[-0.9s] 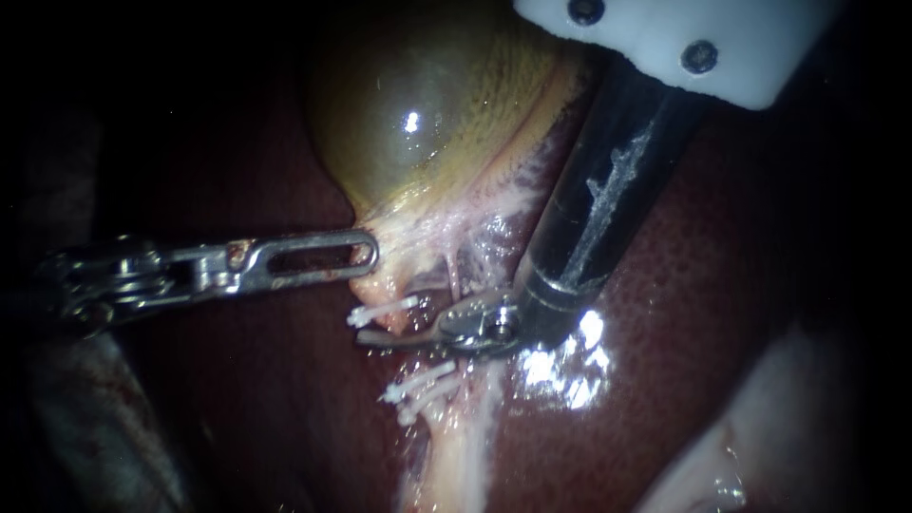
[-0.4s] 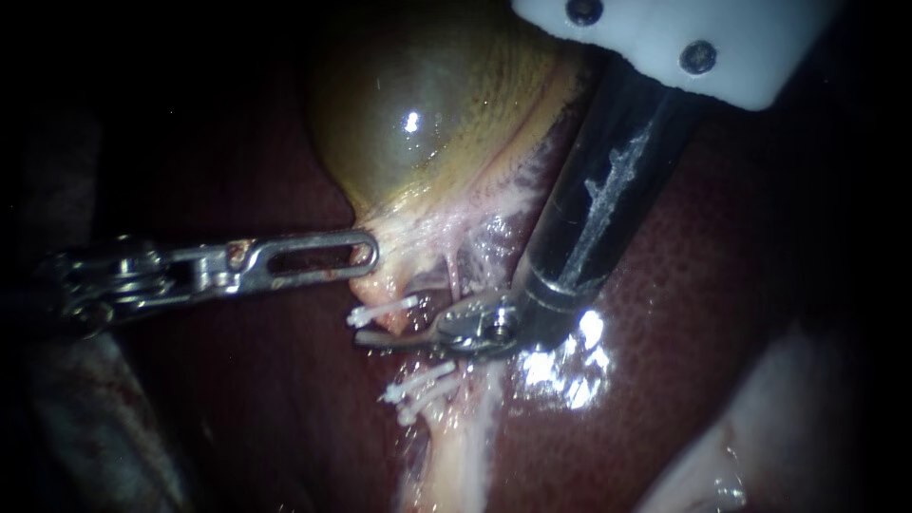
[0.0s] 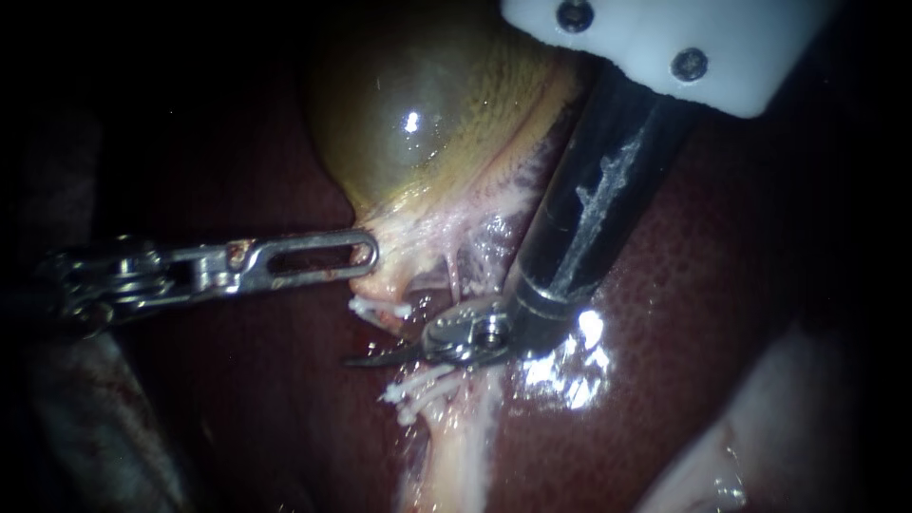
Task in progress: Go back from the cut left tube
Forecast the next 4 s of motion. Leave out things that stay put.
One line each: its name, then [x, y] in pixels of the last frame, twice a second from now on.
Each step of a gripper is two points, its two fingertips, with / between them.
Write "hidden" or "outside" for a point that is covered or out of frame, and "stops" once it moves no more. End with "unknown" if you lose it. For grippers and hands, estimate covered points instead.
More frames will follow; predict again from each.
yellow-green gallbladder: [436, 121] [436, 121] [436, 121] [436, 121] [436, 121] [439, 119] [453, 115] [462, 112] [465, 111]
white surgical clip: [379, 306] [379, 308] [379, 309] [379, 309] [379, 309] [390, 312] [419, 314] [440, 314] [447, 313]
left gripper: [379, 249]/[375, 258] [379, 249]/[375, 258] [377, 249]/[373, 258] [376, 249]/[374, 258] [377, 249]/[374, 258] [385, 252]/[382, 260] [416, 254]/[412, 262] [440, 254]/[436, 263] [447, 255]/[443, 264]
right gripper: [345, 361]/[342, 363] [345, 365]/[341, 368] [376, 361]/[368, 376] [439, 307]/[420, 370] [502, 276]/[487, 339] [535, 261]/[524, 321] [543, 256]/[531, 317] stops

